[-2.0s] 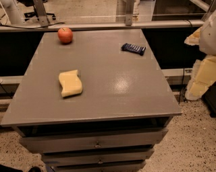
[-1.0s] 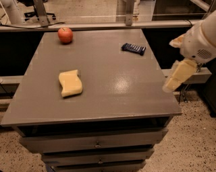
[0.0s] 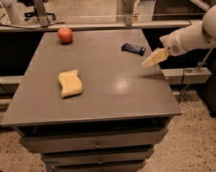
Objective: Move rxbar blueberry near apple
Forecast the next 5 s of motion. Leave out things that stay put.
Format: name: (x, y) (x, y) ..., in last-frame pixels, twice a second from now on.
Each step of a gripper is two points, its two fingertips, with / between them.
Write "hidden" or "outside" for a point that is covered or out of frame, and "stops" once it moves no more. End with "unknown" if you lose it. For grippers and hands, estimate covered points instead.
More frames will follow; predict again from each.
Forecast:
robot gripper with yellow fingers: (143, 65)/(160, 39) (137, 57)/(156, 36) (133, 55)/(152, 37) (133, 53)/(148, 39) (136, 49)/(142, 43) (136, 50)/(141, 43) (137, 50)/(142, 43) (134, 40)/(137, 37) (126, 28)/(128, 25) (122, 26)/(125, 23) (125, 34)/(132, 26)

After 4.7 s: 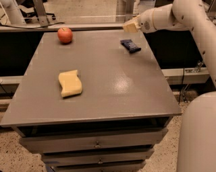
dark blue rxbar: (131, 46) (131, 46) (131, 46) (131, 46) (131, 46) (130, 46) (129, 45) (126, 46) (118, 43) (109, 39) (104, 37)
robot gripper with yellow fingers: (123, 28)/(126, 24) (126, 37)/(134, 27) (128, 47)/(143, 31) (130, 54)/(149, 34) (128, 56)/(147, 38) (129, 54)/(141, 42) (130, 49)/(136, 43) (128, 49)/(133, 42) (119, 44)/(124, 38) (109, 38)/(113, 33) (100, 32)/(103, 29)

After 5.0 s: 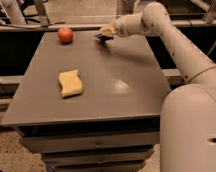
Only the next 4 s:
dark blue rxbar: (104, 37) (95, 37) (87, 38) (82, 40) (80, 42) (79, 44) stops
robot gripper with yellow fingers: (100, 32)/(103, 29) (91, 32)/(94, 29) (82, 35)/(86, 32) (77, 37)/(80, 34) (73, 41)/(78, 34) (72, 46)/(81, 32) (82, 49)/(94, 28) (101, 50)/(112, 26) (125, 52)/(132, 26)

